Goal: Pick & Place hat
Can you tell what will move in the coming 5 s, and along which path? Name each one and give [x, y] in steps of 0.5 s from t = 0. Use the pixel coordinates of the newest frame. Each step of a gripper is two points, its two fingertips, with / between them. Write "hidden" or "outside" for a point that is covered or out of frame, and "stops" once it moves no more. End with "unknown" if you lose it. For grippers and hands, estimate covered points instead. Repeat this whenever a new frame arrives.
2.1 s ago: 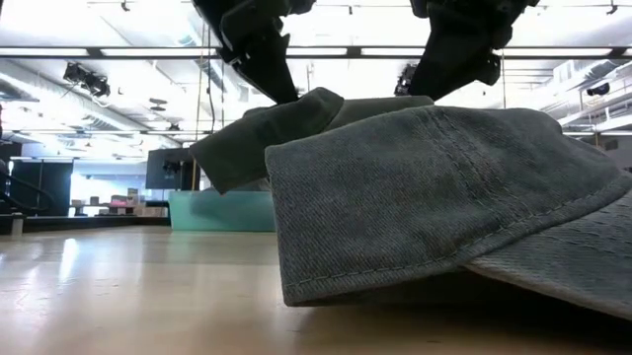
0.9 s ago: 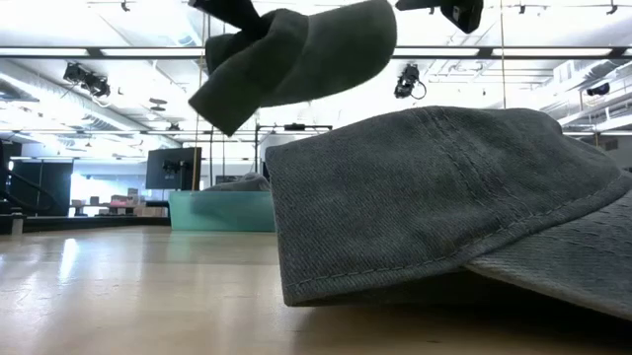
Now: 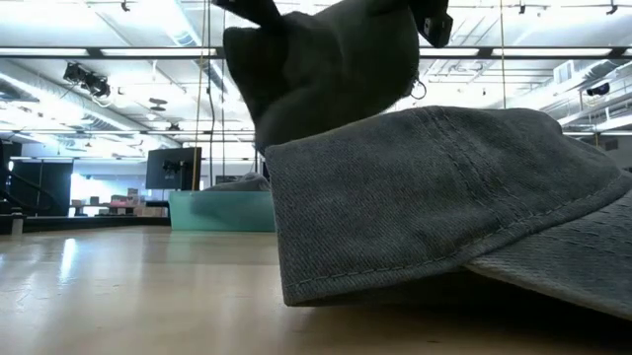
dark green cap: [324, 75] [361, 88] [407, 100] [459, 113] [512, 126] [496, 138] [504, 146] hidden hidden hidden hidden
robot's left gripper: [281, 29]/[282, 29] [288, 59]/[296, 62] [288, 61]/[297, 64] [288, 60]/[298, 64] [288, 60]/[298, 64] [288, 62]/[298, 66] [288, 63]/[298, 66] [290, 67]/[299, 69] stops
robot's right gripper: [372, 12]/[372, 16] [395, 63]/[396, 64] [459, 37]/[459, 38] [525, 66]/[526, 66] [514, 103]/[515, 103] [478, 116]/[479, 116] [496, 121]/[497, 121] [503, 146]/[507, 147] [503, 115]/[514, 117] [498, 122]/[500, 122] [472, 166]/[473, 166]

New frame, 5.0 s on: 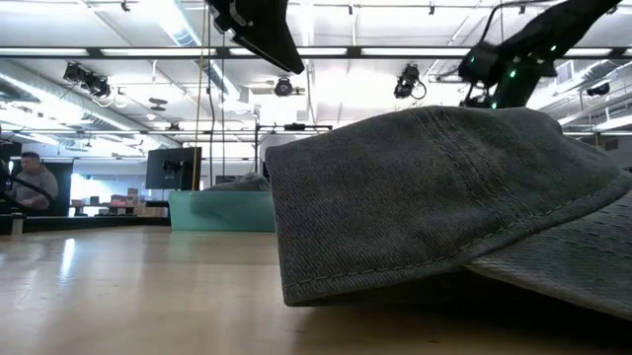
grey denim cap: [474, 212] [474, 212] [474, 212] [474, 212] [474, 212] [474, 212] [474, 212] [461, 213] [398, 184] [317, 122] [288, 94]
robot's left gripper: [291, 69]/[300, 70] [291, 69]/[300, 71] [291, 70]/[300, 71] [292, 71]/[301, 72] [291, 56]/[289, 33] [265, 31]/outside [277, 44]/[274, 15] [281, 48]/[279, 21] outside [294, 22]/outside [285, 64]/[281, 50]
robot's right gripper: [472, 166]/[473, 166] [473, 202]/[473, 202] [475, 211]/[475, 211] [470, 135]/[470, 135] [465, 61]/[465, 61] outside outside/[549, 75] [592, 140]/[506, 154] [436, 158]/[430, 157] [333, 86]/[333, 86] [305, 54]/[304, 53]

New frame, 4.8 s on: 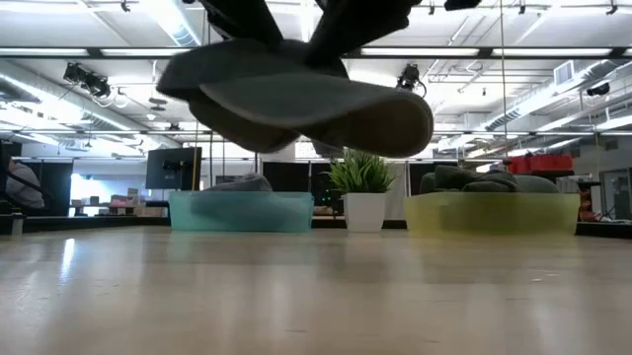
grey denim cap: [294, 99] [278, 87] [254, 97] [242, 114] [249, 139] [237, 182] [235, 194] stops
robot's left gripper: [282, 57]/[276, 43] [287, 70]/[287, 65] [272, 103]/[272, 103] [241, 75]/[241, 75] [260, 123]/[260, 123] [250, 181]/[251, 181] [241, 201]/[243, 201] [235, 138]/[243, 135] [209, 40]/[211, 31] [178, 35]/[178, 24] [180, 70]/[180, 62]
robot's right gripper: [315, 60]/[314, 60] [303, 59]/[303, 58] [341, 77]/[336, 69] [439, 60]/[431, 53] [476, 16]/[471, 18] [444, 64]/[443, 65] [442, 83]/[440, 84] outside outside outside [524, 13]/[520, 19]

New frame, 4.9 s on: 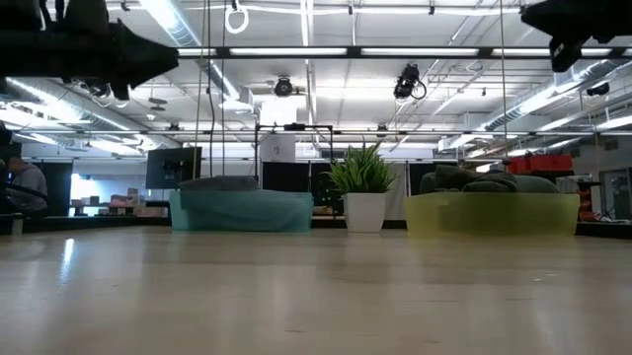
robot's left gripper: [179, 60]/[179, 51] [181, 99]/[181, 92] stops
robot's right gripper: [527, 13]/[523, 19] [515, 31]/[511, 36] [509, 46]/[505, 50] [505, 55]/[502, 59] [507, 44]/[504, 48] [507, 73]/[503, 76] stops

